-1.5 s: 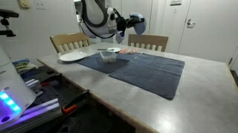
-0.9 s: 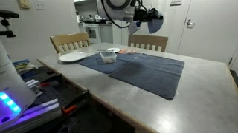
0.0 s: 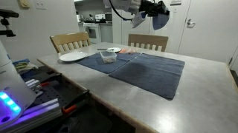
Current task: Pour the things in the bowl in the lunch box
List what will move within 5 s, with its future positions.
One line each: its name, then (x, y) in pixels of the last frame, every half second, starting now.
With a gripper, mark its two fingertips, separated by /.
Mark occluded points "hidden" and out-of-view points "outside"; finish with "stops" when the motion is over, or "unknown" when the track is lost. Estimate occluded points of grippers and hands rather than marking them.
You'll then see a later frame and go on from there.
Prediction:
blue bowl: (160, 18) (155, 25) (153, 32) (149, 41) (148, 43) (145, 48) (141, 45) (143, 46) (143, 56) (147, 59) (149, 60)
gripper: (167, 15)/(166, 15) (163, 22)/(162, 23) (162, 27)/(161, 28) (157, 38)/(156, 39) (157, 40)/(155, 41) (154, 46)/(153, 47) (152, 43)/(151, 43) (155, 45)/(154, 46) (155, 56)/(153, 56) (160, 54)/(154, 55) (166, 48)/(153, 50)

